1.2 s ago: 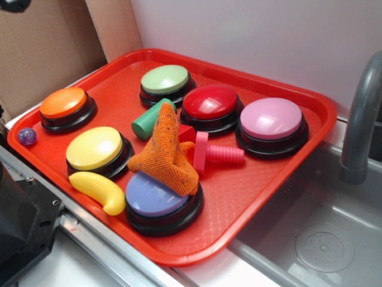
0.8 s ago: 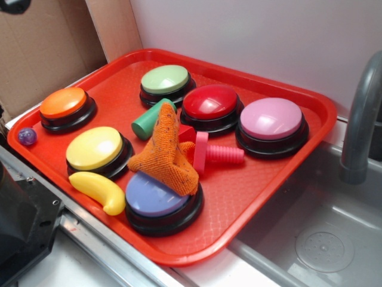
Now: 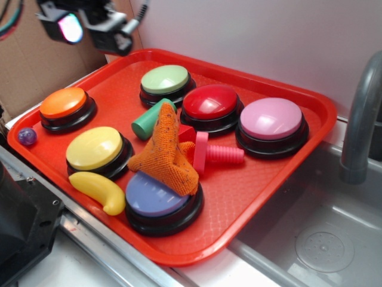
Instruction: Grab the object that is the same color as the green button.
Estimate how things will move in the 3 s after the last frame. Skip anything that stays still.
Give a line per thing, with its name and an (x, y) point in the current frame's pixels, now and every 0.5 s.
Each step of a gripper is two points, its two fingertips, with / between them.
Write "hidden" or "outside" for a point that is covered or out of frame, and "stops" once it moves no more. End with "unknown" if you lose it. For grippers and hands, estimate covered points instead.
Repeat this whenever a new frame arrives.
green cylinder: (153, 120) (153, 120) (153, 120) (148, 110) (138, 94) (129, 79) (123, 69)
robot's right gripper: (78, 47)/(117, 55) (113, 76)/(151, 81) (131, 107)/(163, 113) (135, 123)/(167, 131) (140, 129)/(164, 135) (126, 105)/(149, 112) (101, 59)/(126, 71)

